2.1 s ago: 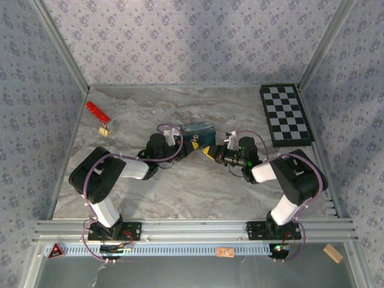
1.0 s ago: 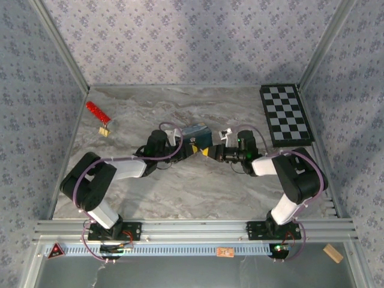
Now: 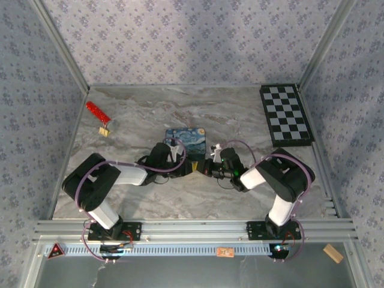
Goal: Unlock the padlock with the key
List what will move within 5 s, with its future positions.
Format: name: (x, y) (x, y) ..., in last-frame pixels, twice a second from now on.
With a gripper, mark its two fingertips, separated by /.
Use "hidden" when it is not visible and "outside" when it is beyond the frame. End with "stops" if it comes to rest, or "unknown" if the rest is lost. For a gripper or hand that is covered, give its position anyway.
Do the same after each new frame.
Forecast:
small black padlock: (190, 164) (186, 164) (183, 163) (183, 163) (182, 163) (182, 163) (182, 160) (182, 158) (184, 157) (187, 153) (189, 148)
small silver key: (194, 166) (191, 167) (188, 167) (187, 168) (186, 170) (186, 169) (187, 166) (187, 164) (188, 163) (191, 160) (194, 155)
robot's left gripper: (191, 171)/(194, 170) (183, 173)/(189, 171) (181, 167)/(187, 164) (180, 165)/(184, 162) (180, 164)/(183, 162) (181, 163)/(182, 162) (182, 160)/(183, 159) (182, 157)/(183, 156) (184, 156)/(184, 155) (187, 152)/(188, 151) (190, 149)/(191, 148)
robot's right gripper: (194, 166)/(194, 166) (192, 166)/(192, 166) (189, 167)/(190, 167) (188, 169)/(188, 169) (187, 172)/(187, 172) (187, 171)/(188, 171) (188, 168)/(188, 168) (189, 165)/(189, 165) (189, 164)/(189, 164) (192, 161)/(193, 161) (195, 157)/(196, 157)

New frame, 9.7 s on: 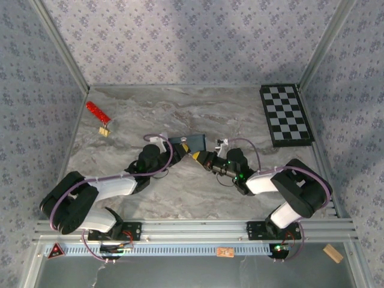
small black padlock: (185, 148) (186, 148) (189, 149) (192, 152) (193, 153) (192, 155) (190, 160) (190, 160) (190, 160) (190, 159) (191, 156)
small silver key: (190, 154) (190, 154) (192, 157) (195, 162) (195, 163) (194, 164) (193, 166) (193, 166) (193, 166) stops
robot's left gripper: (186, 149)/(187, 148) (187, 149)/(188, 149) (189, 150)/(190, 150) (192, 156)/(193, 156) (193, 156)/(194, 155) (190, 159)/(192, 158) stops
robot's right gripper: (194, 155)/(194, 155) (192, 155)/(192, 155) (194, 155)/(194, 155) (199, 157)/(206, 161) (202, 162)/(212, 158) (196, 168)/(203, 161) (190, 174)/(196, 166) (189, 174)/(194, 167) (190, 170)/(194, 166) (191, 170)/(195, 167) (194, 167)/(196, 165)

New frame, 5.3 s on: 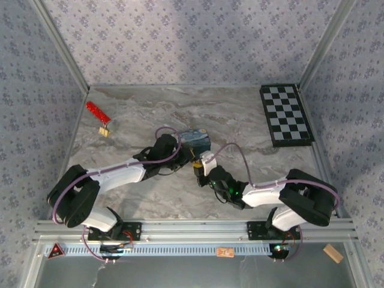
blue Starry Night tin box: (191, 145) (190, 143) (190, 143) (189, 142) (187, 143) (182, 146) (180, 147) (179, 147) (179, 145) (179, 139) (180, 139)
small black padlock: (192, 154) (193, 154) (193, 154) (192, 155) (189, 158) (180, 168) (174, 167) (172, 166) (173, 164) (178, 157) (179, 157)
small silver key: (195, 161) (196, 161) (196, 162) (196, 162) (194, 167) (183, 175) (173, 175) (169, 175) (169, 172) (172, 164) (173, 164)
robot's left gripper: (191, 157)/(192, 156) (193, 157)/(194, 156) (193, 157)/(194, 156) (192, 157)/(193, 156) (189, 158)/(190, 157) (181, 168)/(182, 168) (160, 169)/(171, 171) (140, 150)/(157, 146) (150, 145)/(165, 140) (156, 145)/(169, 139) (156, 145)/(169, 139)
robot's right gripper: (196, 164)/(198, 163) (198, 165)/(198, 164) (198, 164)/(199, 164) (198, 164)/(198, 164) (202, 163)/(209, 163) (212, 162)/(222, 161) (214, 160)/(223, 159) (207, 165)/(216, 164) (188, 162)/(196, 163) (195, 148)/(201, 150) (187, 155)/(191, 156)

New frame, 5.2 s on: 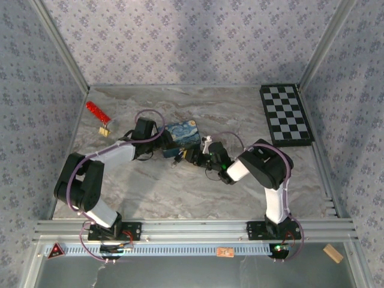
blue Starry Night tin box: (180, 139) (180, 139) (179, 139) (179, 138) (183, 134) (191, 127) (206, 119) (226, 114) (232, 114) stops
small black padlock: (179, 157) (179, 156) (179, 156) (182, 154) (190, 152) (201, 152) (218, 155) (232, 165) (229, 174) (221, 173) (218, 171)
small silver key: (174, 164) (174, 163) (174, 164) (178, 160) (186, 158) (197, 158) (212, 161) (227, 171) (224, 180) (217, 180) (216, 177)
robot's left gripper: (156, 145)/(169, 139) (156, 146)/(169, 139) (156, 147)/(168, 140) (156, 147)/(168, 140) (158, 148)/(169, 140) (163, 144)/(175, 137) (188, 121)/(200, 119) (211, 114)/(224, 114) (196, 124)/(214, 125) (147, 132)/(167, 128) (114, 140)/(136, 132)
robot's right gripper: (184, 154)/(188, 155) (182, 153)/(185, 154) (183, 153)/(184, 153) (185, 152)/(185, 152) (190, 149)/(190, 149) (200, 146)/(200, 146) (222, 156)/(222, 156) (238, 164)/(239, 164) (232, 173)/(233, 173) (221, 167)/(221, 168) (216, 159)/(231, 164)

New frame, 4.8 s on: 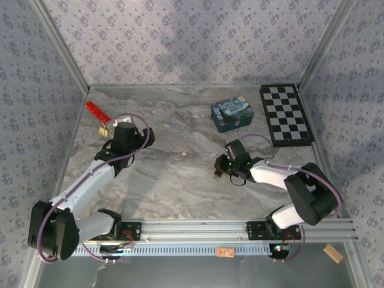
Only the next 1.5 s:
robot's left gripper: (128, 138)/(148, 132) (95, 140)/(117, 133) (109, 145)/(130, 144) (106, 140)/(127, 137)
robot's right gripper: (217, 164)/(221, 166) (240, 131)/(263, 133) (263, 134)/(285, 136) (253, 135)/(273, 133)

